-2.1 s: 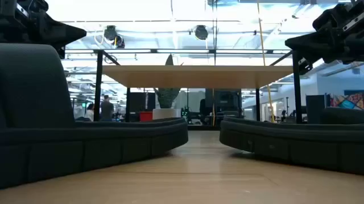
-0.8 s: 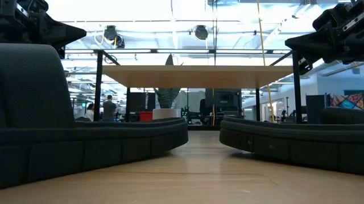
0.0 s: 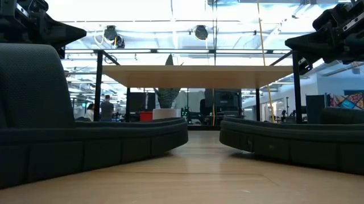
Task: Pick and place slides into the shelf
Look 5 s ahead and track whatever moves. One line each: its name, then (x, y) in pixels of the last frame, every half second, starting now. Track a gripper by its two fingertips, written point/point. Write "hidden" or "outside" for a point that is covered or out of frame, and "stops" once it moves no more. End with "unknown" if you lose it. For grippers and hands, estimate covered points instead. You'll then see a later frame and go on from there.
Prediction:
robot's left gripper: (86, 33)/(86, 33) (86, 33)/(86, 33) (86, 33)/(86, 33) (86, 33)/(86, 33) (86, 33)/(86, 33) (86, 32)/(86, 32) (86, 26)/(86, 26) (88, 25)/(88, 25) (88, 25)/(88, 25) (88, 25)/(88, 25) (89, 31)/(89, 31)
robot's right gripper: (287, 53)/(287, 53) (287, 53)/(287, 53) (287, 53)/(287, 53) (287, 52)/(287, 52) (287, 51)/(287, 51) (287, 43)/(287, 43) (284, 37)/(284, 37) (290, 53)/(290, 53) (300, 72)/(299, 73) (313, 83)/(310, 87) (322, 81)/(316, 88)

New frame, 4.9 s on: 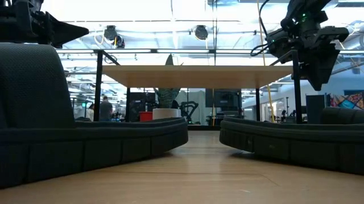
black slide sandal: (343, 121) (343, 121) (343, 121) (343, 121) (343, 121) (343, 121) (338, 122) (336, 122) (335, 121) (330, 115) (319, 97)
robot's left gripper: (89, 31)/(89, 31) (89, 32)/(89, 32) (89, 32)/(89, 32) (89, 35)/(89, 35) (89, 35)/(89, 35) (89, 35)/(89, 35) (89, 37)/(89, 37) stops
robot's right gripper: (324, 82)/(318, 88) (326, 81)/(317, 89) (348, 96)/(336, 104) (348, 104)/(334, 112) (348, 108)/(334, 116) (345, 112)/(336, 117) (328, 112)/(322, 115) (335, 106)/(323, 114) (334, 106)/(324, 115) (344, 106)/(343, 106) (326, 80)/(326, 80)

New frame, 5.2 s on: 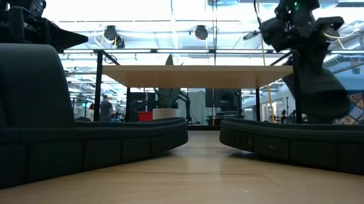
black slide sandal: (316, 91) (311, 79) (325, 58) (337, 42) (304, 17) (254, 23) (241, 28) (240, 38) (243, 51) (249, 55) (251, 58)
wooden shelf with black frame: (197, 85) (197, 85) (197, 85) (197, 85) (197, 85) (197, 85) (197, 85) (197, 85) (199, 85) (204, 85) (207, 86)
robot's right gripper: (317, 72)/(317, 72) (312, 60)/(312, 60) (328, 38)/(328, 38) (357, 18)/(357, 18) outside (256, 3)/(256, 3) (247, 15)/(247, 15) (244, 23)/(244, 23) (250, 47)/(250, 47) (253, 60)/(252, 61) (252, 59)/(247, 62)

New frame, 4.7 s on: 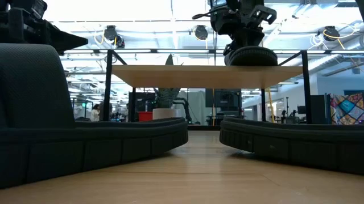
robot's right gripper: (253, 64)/(250, 66) (249, 51)/(244, 54) (237, 23)/(236, 23) (243, 28)/(243, 28) (250, 30)/(250, 30) (259, 47)/(259, 47) (263, 54)/(263, 54) (264, 40)/(264, 40) (265, 43)/(265, 43) (270, 50)/(270, 50) (269, 50)/(269, 50)

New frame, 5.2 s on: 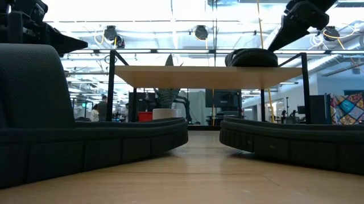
robot's left gripper: (87, 45)/(87, 45) (87, 45)/(87, 45) (87, 45)/(87, 45) (87, 45)/(87, 45) (87, 44)/(87, 44) (87, 45)/(87, 45) (87, 45)/(87, 45) (87, 45)/(87, 45) (87, 45)/(87, 45) (87, 45)/(87, 45) (87, 31)/(87, 31)
robot's right gripper: (270, 51)/(270, 51) (264, 43)/(264, 43) (261, 15)/(261, 15) outside (287, 5)/(287, 5) (307, 10)/(307, 10) (303, 12)/(303, 12) (310, 8)/(310, 8) (313, 6)/(313, 6) (311, 7)/(311, 7) (311, 8)/(311, 8)

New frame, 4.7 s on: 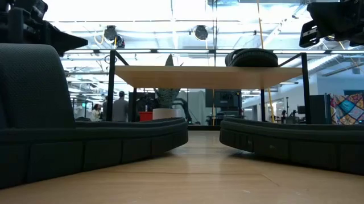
robot's left gripper: (87, 42)/(87, 42) (80, 11)/(80, 11) (75, 4)/(75, 4) (78, 3)/(77, 2) (81, 21)/(80, 21) (41, 69)/(40, 69) outside (54, 80)/(54, 79) (65, 85)/(65, 85) (58, 81)/(58, 80) (48, 84)/(47, 84)
robot's right gripper: (311, 7)/(311, 7) (310, 10)/(310, 10) (310, 11)/(310, 11) (310, 15)/(310, 15) (309, 21)/(309, 21) (309, 21)/(309, 21) (309, 21)/(309, 21) (309, 22)/(309, 22) (315, 23)/(315, 23) stops

